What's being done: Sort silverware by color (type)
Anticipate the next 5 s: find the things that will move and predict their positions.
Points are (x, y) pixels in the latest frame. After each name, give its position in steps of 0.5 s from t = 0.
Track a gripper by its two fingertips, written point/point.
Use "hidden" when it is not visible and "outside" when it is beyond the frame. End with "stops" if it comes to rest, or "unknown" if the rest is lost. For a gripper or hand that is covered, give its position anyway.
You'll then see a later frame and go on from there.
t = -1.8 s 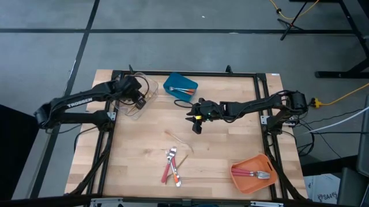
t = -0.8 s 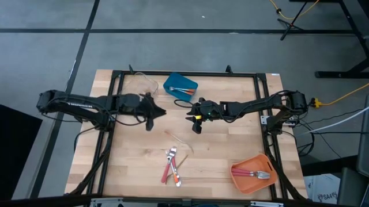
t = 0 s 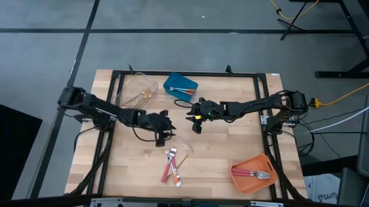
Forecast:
orange-handled utensil: (179, 140) (179, 140) (179, 140) (179, 140) (179, 140) (180, 138) (181, 132) (185, 115) (190, 96) (191, 90) (191, 87)
robot's left gripper: (176, 129)/(176, 135) (169, 132)/(169, 137) (167, 130)/(166, 135) (167, 129)/(166, 133) (167, 129)/(166, 134) (167, 130)/(167, 134) (167, 132)/(167, 132) (177, 122)/(177, 122) (181, 105)/(181, 105) (184, 102)/(184, 102) (184, 100)/(184, 101)
robot's right gripper: (186, 118)/(187, 114) (186, 118)/(187, 114) (186, 118)/(187, 114) (186, 118)/(187, 114) (186, 118)/(187, 114) (186, 118)/(187, 114) (188, 117)/(189, 114) (206, 110)/(207, 106) (214, 100)/(217, 98) (204, 101)/(205, 99) (196, 96)/(197, 94)

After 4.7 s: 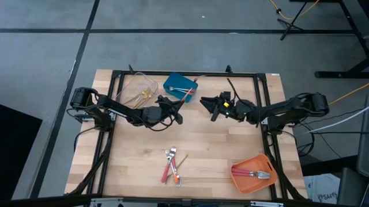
orange-handled utensil: (191, 88) (191, 87) (191, 87) (191, 87) (191, 87) (190, 87) (190, 87) (189, 86) (189, 83) (190, 78) (191, 72)
robot's left gripper: (184, 101)/(184, 101) (183, 100)/(183, 100) (183, 100)/(183, 100) (183, 100)/(183, 100) (183, 100)/(183, 100) (183, 100)/(183, 100) (184, 100)/(184, 101) (183, 100)/(185, 102) (182, 102)/(184, 104) (184, 110)/(185, 112) (184, 113)/(185, 115)
robot's right gripper: (201, 100)/(202, 98) (195, 92)/(197, 91) (192, 89)/(195, 87) (187, 89)/(189, 87) (187, 86)/(190, 84) (187, 86)/(188, 86) (187, 86)/(187, 86) (187, 87)/(187, 87) (184, 85)/(184, 85) (188, 71)/(188, 71) (192, 70)/(192, 70)

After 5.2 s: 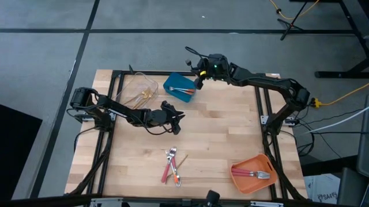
orange-handled utensil: (191, 70) (184, 72) (183, 80) (186, 85) (185, 87) (185, 89) stops
robot's left gripper: (184, 113)/(185, 115) (182, 112)/(183, 114) (174, 117)/(175, 119) (174, 117)/(175, 120) (174, 117)/(175, 120) (174, 117)/(175, 120) (174, 117)/(175, 120) (175, 121)/(175, 124) (178, 130)/(179, 132) (174, 140)/(175, 143) (167, 152)/(168, 154)
robot's right gripper: (192, 70)/(192, 70) (184, 68)/(184, 68) (182, 80)/(182, 80) (184, 83)/(184, 83) (183, 83)/(183, 83) (183, 87)/(183, 86) (183, 87)/(184, 86) (188, 85)/(188, 84) (192, 83)/(192, 81) (205, 89)/(205, 86) (222, 98)/(222, 96)

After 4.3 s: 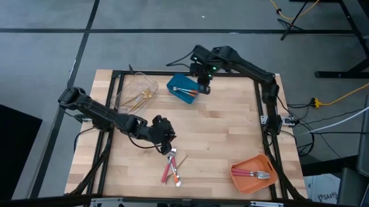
robot's left gripper: (175, 134)/(176, 136) (170, 148)/(171, 150) (161, 156)/(163, 158) (163, 160)/(165, 162) (166, 162)/(167, 164) (166, 162)/(168, 164) (167, 161)/(168, 163) (167, 160)/(170, 163) (166, 162)/(170, 165) (167, 162)/(171, 165) (167, 161)/(169, 163)
robot's right gripper: (197, 84)/(198, 82) (217, 93)/(217, 91) (226, 104)/(227, 102) (222, 108)/(222, 106) stops

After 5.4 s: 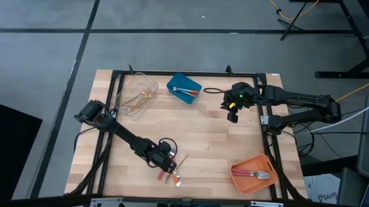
pink-handled fork: (167, 163) (169, 160) (174, 157) (183, 151) (188, 145) (190, 143) (191, 140) (192, 139) (193, 138) stops
robot's left gripper: (167, 161)/(168, 162) (168, 158)/(169, 159) (173, 156)/(173, 157) (184, 152)/(185, 153) (188, 147)/(188, 148) (189, 144)/(189, 145) (191, 141)/(192, 141) (193, 138)/(194, 138) (193, 137)/(194, 138) (193, 134)/(194, 134) (193, 133)/(194, 134)
robot's right gripper: (221, 108)/(221, 105) (221, 108)/(221, 105) (221, 108)/(221, 105) (219, 113)/(219, 111) (213, 113)/(213, 111) (205, 121)/(203, 114) (201, 134)/(198, 126) (197, 137)/(193, 129) (196, 138)/(192, 131) stops

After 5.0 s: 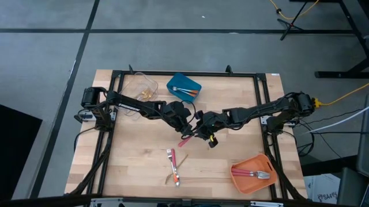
pink-handled fork: (193, 135) (193, 135) (193, 135) (194, 135) (198, 137) (211, 140) (223, 150) (235, 162) (246, 171) (250, 171) (254, 174)
robot's right gripper: (195, 137)/(192, 133) (194, 135)/(193, 133) (194, 134)/(194, 134) (194, 135)/(194, 134) (198, 137)/(198, 137) (211, 140)/(210, 139) (229, 155)/(229, 155) (241, 166)/(241, 165) (249, 170)/(249, 170) (254, 170)/(253, 169) (254, 171)/(253, 167)

